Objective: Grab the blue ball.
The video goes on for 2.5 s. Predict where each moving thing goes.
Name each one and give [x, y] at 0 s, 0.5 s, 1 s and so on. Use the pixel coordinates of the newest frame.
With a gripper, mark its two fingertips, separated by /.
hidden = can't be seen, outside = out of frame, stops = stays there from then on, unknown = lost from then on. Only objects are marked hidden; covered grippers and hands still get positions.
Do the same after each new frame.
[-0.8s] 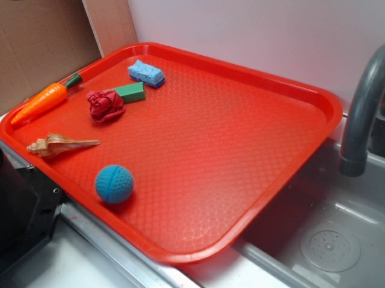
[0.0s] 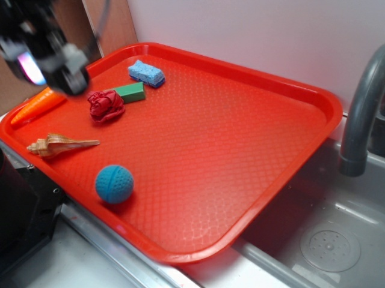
blue dimpled ball: [114, 184] [115, 188] [116, 191] [90, 154] [46, 90] [10, 38]
robot's right gripper: [50, 84]/[77, 94] [103, 161]/[130, 186] [114, 185]/[137, 207] [106, 164]/[121, 178] [32, 84]/[50, 92] [24, 28]/[43, 34]

